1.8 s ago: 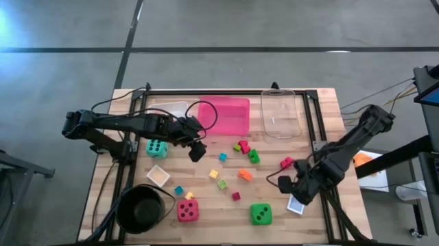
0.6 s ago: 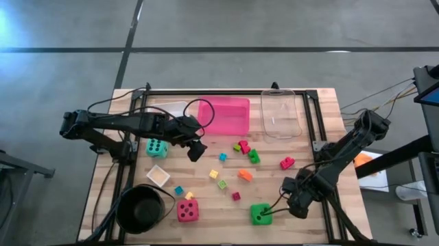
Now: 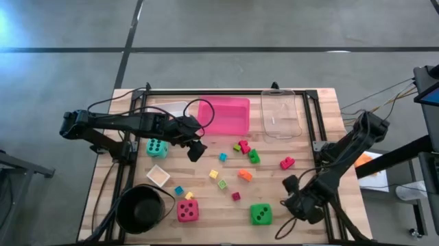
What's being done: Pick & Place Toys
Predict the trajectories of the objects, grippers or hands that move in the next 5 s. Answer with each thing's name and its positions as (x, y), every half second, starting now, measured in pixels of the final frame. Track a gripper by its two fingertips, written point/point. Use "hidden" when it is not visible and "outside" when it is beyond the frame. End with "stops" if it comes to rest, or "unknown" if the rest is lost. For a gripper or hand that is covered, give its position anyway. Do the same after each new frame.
blue deck of cards: hidden (296, 204) (296, 204) (296, 203) (294, 203) (293, 203) (293, 203) (289, 202) (263, 174) (247, 126) (238, 100)
robot's left gripper: (200, 138)/(207, 148) (200, 139)/(207, 148) (200, 139)/(207, 148) (200, 139)/(207, 148) (200, 139)/(207, 148) (200, 139)/(207, 148) (200, 139)/(207, 148) (200, 141)/(206, 150) (198, 135)/(203, 146) (193, 133)/(197, 144) (191, 133)/(197, 142)
robot's right gripper: (301, 211)/(290, 197) (306, 208)/(292, 197) (303, 208)/(289, 198) (304, 209)/(290, 198) (305, 208)/(290, 198) (302, 206)/(288, 198) (301, 206)/(289, 199) (297, 211)/(289, 199) (261, 188)/(265, 175) (239, 127)/(247, 118) (231, 103)/(240, 97)

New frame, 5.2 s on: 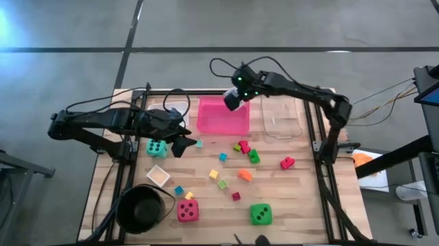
blue deck of cards: (234, 98) (229, 109) (229, 116) (230, 123) stops
robot's right gripper: (227, 103)/(236, 97) (223, 113)/(230, 105) (224, 121)/(229, 112) (227, 128)/(231, 118) (227, 128)/(231, 118) (228, 130)/(232, 118) (228, 124)/(233, 111) (246, 145)/(255, 134) (269, 165)/(284, 161) (279, 162)/(294, 165) (279, 161)/(294, 164)

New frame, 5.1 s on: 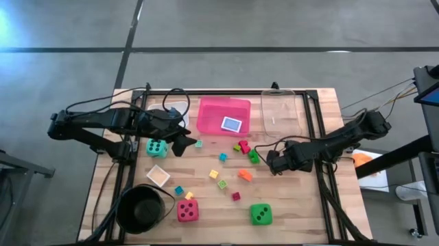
pink toy brick: hidden (287, 163) (286, 165) hidden (246, 122) (237, 122) (223, 122) (216, 122) (213, 122) stops
robot's left gripper: (191, 133)/(197, 141) (191, 134)/(197, 142) (191, 134)/(197, 142) (193, 134)/(199, 142) (210, 129)/(211, 134) (216, 126)/(214, 131) (221, 126)/(218, 134) (221, 123)/(217, 135) (222, 125)/(218, 135) (220, 128)/(218, 133) (220, 131)/(217, 136)
robot's right gripper: (277, 161)/(293, 164) (279, 160)/(292, 163) (282, 161)/(288, 162) (263, 156)/(268, 155) (243, 123)/(247, 121) (231, 118)/(233, 115) (218, 120)/(220, 115) (211, 118)/(213, 114) (207, 121)/(208, 116) stops

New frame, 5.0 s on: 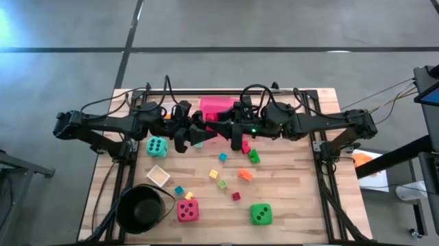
pink toy brick: (212, 122) (209, 125) (184, 108) (178, 104) (178, 114) (177, 120) (176, 123) (178, 123) (180, 125) stops
robot's left gripper: (220, 131)/(217, 136) (215, 133)/(213, 137) (186, 111)/(190, 112) (174, 115)/(181, 116) (175, 121)/(181, 124) (177, 124)/(183, 126) (177, 127)/(183, 129) (177, 127)/(183, 129) (175, 127)/(186, 131) (175, 123)/(188, 128) (182, 130)/(193, 137)
robot's right gripper: (207, 123)/(208, 116) (210, 120)/(214, 109) (229, 120)/(236, 111) (241, 133)/(250, 123) (253, 148)/(263, 136) (263, 154)/(275, 143) (264, 155)/(276, 145) (264, 155)/(276, 145) (264, 155)/(276, 145) (264, 158)/(276, 147) (272, 180)/(285, 172)

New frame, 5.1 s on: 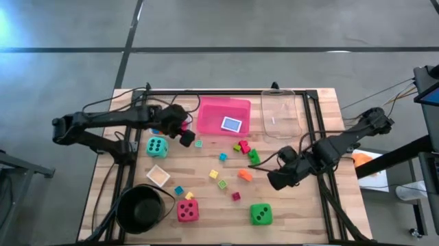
large green die: (261, 214) (261, 214) (261, 214) (260, 215) (257, 216) (258, 200) (261, 179) (266, 155) (272, 130) (278, 105) (277, 105)
robot's left gripper: (185, 133)/(195, 139) (188, 138)/(197, 146) (192, 137)/(200, 145) stops
robot's right gripper: (274, 184)/(288, 177) (266, 206)/(279, 202) (263, 211)/(275, 207) (255, 218)/(266, 214) (257, 216)/(262, 214) (257, 212)/(262, 210) (264, 183)/(267, 183) (265, 139)/(268, 139) (273, 113)/(276, 113) (279, 106)/(282, 106) (274, 104)/(277, 104)

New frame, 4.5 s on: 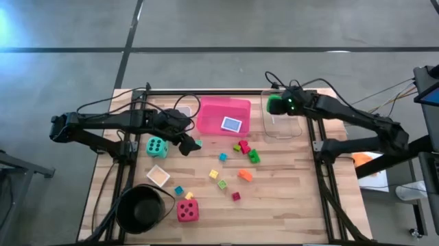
robot's left gripper: (193, 140)/(200, 148) (193, 140)/(201, 147) (193, 140)/(201, 147) (193, 140)/(201, 147) (193, 140)/(201, 147) (193, 140)/(201, 147) (192, 140)/(200, 147) (194, 145)/(199, 156) (199, 162)/(198, 175) (195, 170)/(193, 184) (194, 171)/(192, 185)
robot's right gripper: (279, 106)/(282, 106) (274, 104)/(277, 104) (274, 104)/(276, 103) (273, 108)/(275, 107) (273, 109)/(275, 107) (270, 112)/(279, 104) (266, 109)/(277, 103) (264, 143)/(271, 131) (250, 177)/(255, 164) (241, 181)/(246, 169) (241, 179)/(245, 167)

